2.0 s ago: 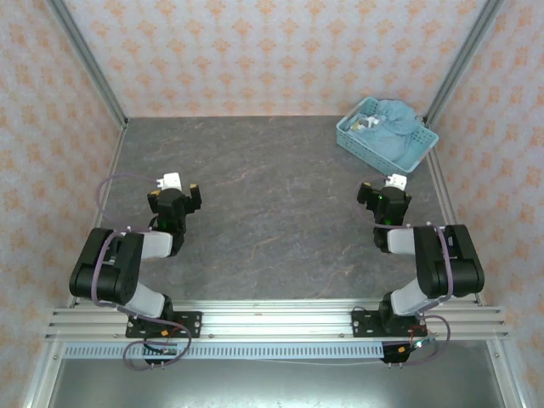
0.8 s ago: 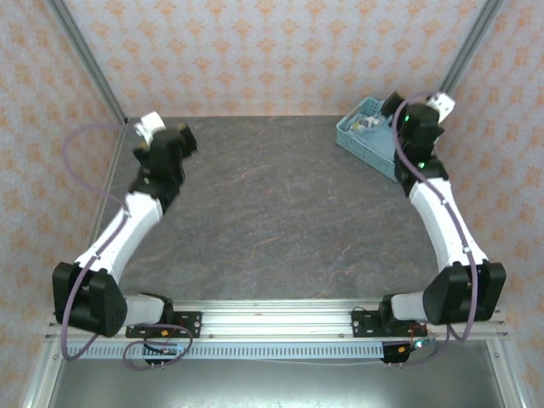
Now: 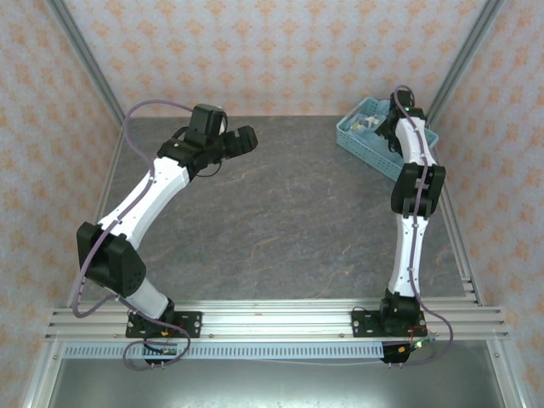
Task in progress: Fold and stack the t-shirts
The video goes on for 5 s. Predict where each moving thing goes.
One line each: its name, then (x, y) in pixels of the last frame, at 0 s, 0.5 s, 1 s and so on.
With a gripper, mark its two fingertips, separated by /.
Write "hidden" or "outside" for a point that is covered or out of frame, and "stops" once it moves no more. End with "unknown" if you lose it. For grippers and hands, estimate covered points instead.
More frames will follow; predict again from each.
light blue t-shirt: (387, 130) (386, 126) (374, 116) (323, 133) (252, 218) (252, 218) (253, 217) (255, 211) (259, 197) (254, 191) (253, 190)
robot's left gripper: (224, 147)/(251, 138) (219, 149)/(241, 141) (209, 152)/(232, 144) (188, 158)/(215, 148) (185, 192)/(214, 183) (225, 203)/(253, 201) (245, 199)/(247, 200) (224, 182)/(224, 182) (208, 183)/(208, 183) (182, 179)/(200, 173) (193, 229)/(217, 227)
robot's right gripper: (385, 136)/(405, 153) (389, 142)/(389, 142) (417, 43)/(418, 44) (322, 87)/(323, 88) (260, 201)/(281, 201) (307, 193)/(323, 201) (305, 198)/(307, 199) (324, 183)/(324, 183) (365, 144)/(365, 144) (332, 135)/(332, 135) (332, 179)/(348, 186)

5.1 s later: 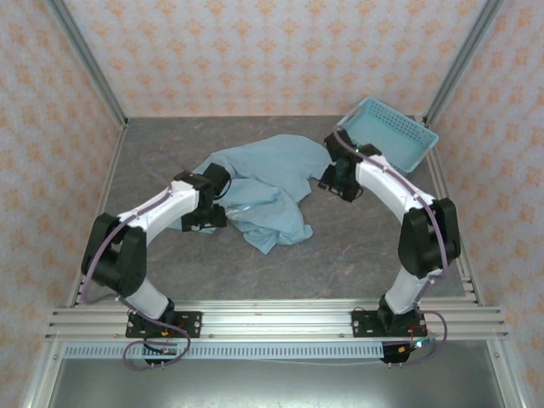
light blue t-shirt: (253, 190) (257, 189) (238, 196) (209, 206) (214, 205) (243, 199) (278, 194) (275, 198) stops
robot's left gripper: (193, 227)/(216, 225) (196, 214)/(197, 213) (149, 172)/(149, 172) (137, 171)/(137, 171) (141, 174)/(141, 174) (160, 172)/(160, 172) (179, 184)/(179, 184) (177, 209)/(177, 209) stops
robot's right gripper: (327, 187)/(342, 195) (310, 219)/(323, 230) (305, 209)/(314, 224) (270, 185)/(282, 197) (248, 199)/(249, 200) (311, 160)/(311, 160) (323, 144)/(323, 144) (327, 182)/(338, 191) (316, 214)/(321, 223) (315, 218)/(319, 228) (314, 222)/(316, 228)

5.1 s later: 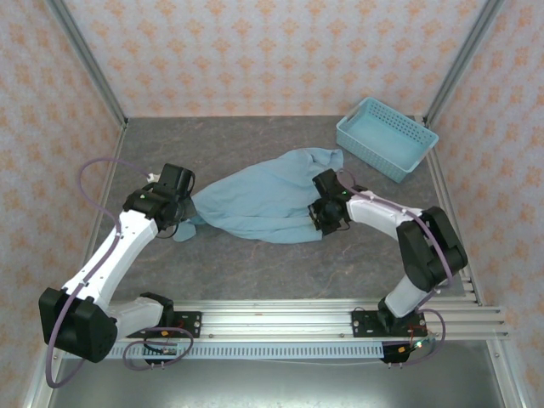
light blue t-shirt: (275, 198) (275, 197) (272, 191) (257, 142) (251, 155) (253, 192) (254, 203) (254, 204) (255, 205) (254, 204) (249, 193)
robot's left gripper: (179, 210)/(179, 210) (179, 205)/(179, 205) (181, 187)/(181, 187) (161, 81)/(161, 81) (165, 168)/(165, 168) (201, 262)/(208, 257) (171, 276)/(187, 262) (173, 284)/(184, 275) (176, 265)/(176, 265) (171, 268)/(171, 268) (171, 252)/(171, 252)
robot's right gripper: (314, 221)/(315, 223) (321, 205)/(321, 205) (336, 190)/(336, 190) (333, 75)/(333, 75) (350, 138)/(350, 138) (343, 241)/(343, 241) (354, 243)/(354, 243) (360, 241)/(360, 241) (366, 238)/(373, 245) (351, 244)/(361, 258) (352, 242)/(352, 242)

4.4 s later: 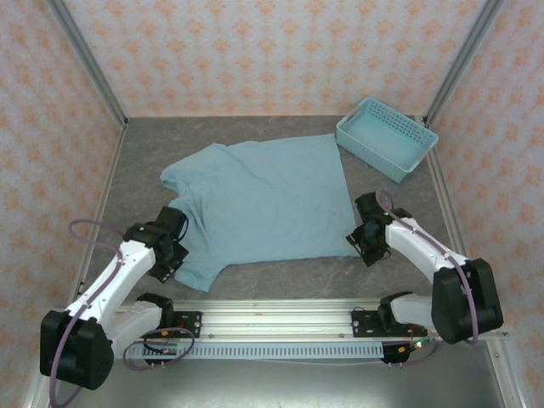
light blue t-shirt: (255, 206) (250, 195) (245, 184) (245, 200) (231, 134) (221, 86) (244, 179) (258, 191) (260, 194) stops
robot's left gripper: (171, 268)/(171, 268) (172, 263)/(172, 263) (143, 211)/(143, 211) (137, 193)/(137, 193) (125, 52)/(125, 52) (102, 78)/(102, 78) (178, 259)/(178, 259) (185, 256)/(185, 256) (173, 258)/(182, 243) (188, 187)/(191, 183) (169, 204)/(170, 203)
robot's right gripper: (354, 245)/(364, 258) (356, 255)/(356, 256) (356, 185)/(356, 185) (352, 174)/(352, 174) (336, 52)/(336, 52) (351, 57)/(351, 57) (347, 209)/(347, 209) (362, 237)/(362, 237) (364, 226)/(372, 235) (337, 187)/(344, 194) (330, 184)/(337, 190)

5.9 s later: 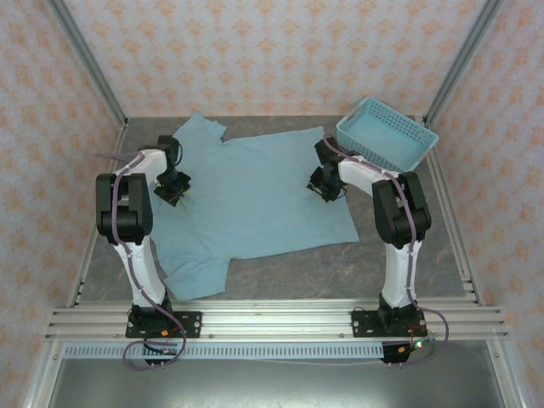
light blue t-shirt: (243, 200) (244, 192) (244, 183) (245, 177) (244, 178) (242, 181) (242, 181) (243, 183) (242, 196) (244, 190) (246, 184)
robot's left gripper: (177, 203)/(182, 197) (183, 174)/(191, 165) (162, 230)/(173, 220) (176, 268)/(187, 257) (181, 255)/(181, 255) (177, 266)/(177, 266) (177, 266)/(177, 266) (178, 266)/(178, 266) (180, 278)/(180, 278) (182, 232)/(183, 232) (183, 205)/(183, 205)
robot's right gripper: (313, 190)/(320, 196) (316, 170)/(323, 177) (324, 176)/(335, 184) (335, 206)/(346, 215) (353, 210)/(362, 220) (349, 217)/(355, 225) (348, 224)/(355, 235) (349, 227)/(349, 227) (355, 244)/(355, 244) (356, 235)/(356, 235) (353, 214)/(353, 214)

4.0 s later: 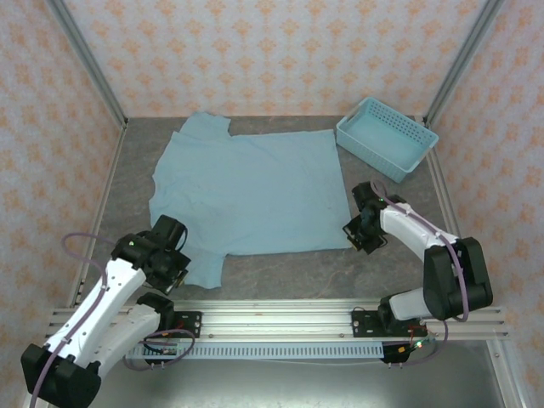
light blue t-shirt: (242, 196) (244, 190) (246, 184) (247, 178) stops
robot's left gripper: (180, 278)/(180, 278) (183, 232)/(183, 232) (183, 205)/(183, 205) (177, 184)/(177, 184) (178, 174)/(178, 174) (180, 167)/(181, 167) (162, 171)/(181, 165) (152, 226)/(161, 218) (146, 226)/(154, 218) (147, 220)/(147, 220) (150, 224)/(150, 224)
robot's right gripper: (355, 244)/(355, 244) (355, 235)/(355, 235) (353, 214)/(353, 214) (351, 200)/(351, 200) (349, 194)/(349, 194) (347, 191)/(347, 191) (346, 179)/(355, 188) (344, 209)/(350, 215) (344, 212)/(351, 218) (344, 211)/(353, 218) (350, 213)/(350, 213)

